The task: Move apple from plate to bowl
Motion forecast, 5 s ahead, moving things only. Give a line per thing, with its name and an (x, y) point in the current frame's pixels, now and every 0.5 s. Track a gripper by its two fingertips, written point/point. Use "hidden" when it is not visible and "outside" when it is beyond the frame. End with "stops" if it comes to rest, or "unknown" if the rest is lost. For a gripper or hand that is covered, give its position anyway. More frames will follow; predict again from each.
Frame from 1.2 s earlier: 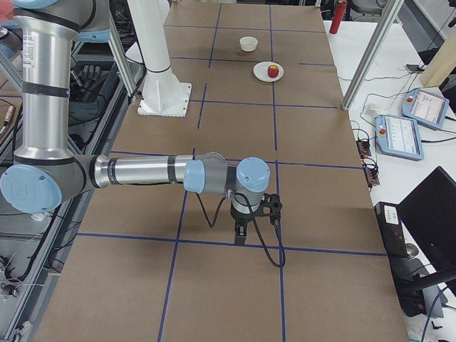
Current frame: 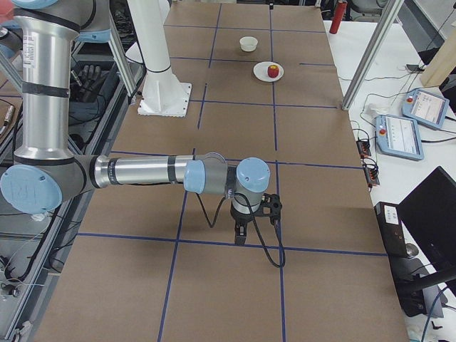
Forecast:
red apple: (273, 71) (273, 71) (273, 71) (273, 71) (273, 71) (274, 71) (275, 70) (265, 55) (255, 40) (251, 39) (249, 42)
right gripper: (271, 9)/(271, 5) (273, 31)/(273, 26) (274, 52)/(274, 47) (274, 65)/(274, 60) (274, 72)/(274, 66) (275, 72)/(275, 67) (276, 72)/(276, 66) (265, 57)/(265, 52) (255, 42)/(255, 37) (251, 40)/(251, 36) (249, 43)/(249, 38)

